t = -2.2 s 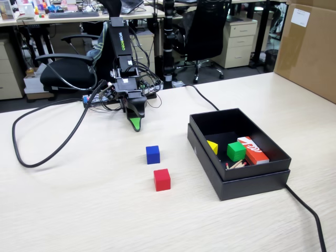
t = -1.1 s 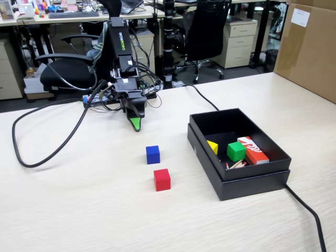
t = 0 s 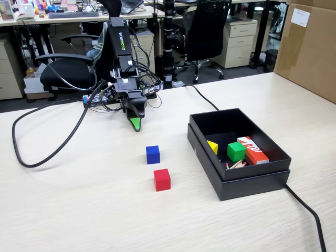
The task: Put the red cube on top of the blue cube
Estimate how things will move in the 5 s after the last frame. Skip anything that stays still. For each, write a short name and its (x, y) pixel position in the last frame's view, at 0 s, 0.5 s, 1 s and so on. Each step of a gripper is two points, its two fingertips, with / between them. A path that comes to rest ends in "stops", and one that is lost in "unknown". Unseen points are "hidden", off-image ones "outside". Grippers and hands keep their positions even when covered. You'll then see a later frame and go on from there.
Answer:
red cube: (162, 180) (162, 180) (162, 180) (162, 180) (162, 180) (162, 180) (162, 180) (162, 180) (162, 180) (163, 167) (162, 157)
black robot gripper: (138, 131)/(142, 117) (137, 129)/(142, 119) (137, 126)/(142, 121) (140, 131)/(146, 129) (149, 146)/(154, 146) (157, 161)/(162, 164) (160, 171)/(165, 177) (160, 178)/(163, 187) (161, 179)/(163, 188) (162, 168)/(164, 177) (161, 158)/(163, 167)

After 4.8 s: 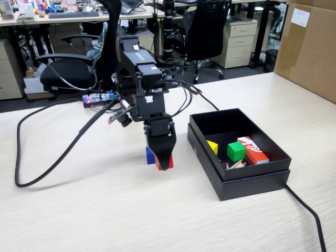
red cube: (164, 160) (160, 152) (156, 145) (153, 140) (154, 142) stops
black robot gripper: (162, 161)/(164, 170) (158, 154)/(160, 162) (155, 147)/(156, 155) (152, 142)/(153, 150) (153, 145)/(154, 153) (153, 145)/(156, 157) (154, 133)/(159, 137) (149, 120)/(154, 120) (140, 110)/(143, 108) (139, 125)/(143, 122) (141, 129)/(144, 119)

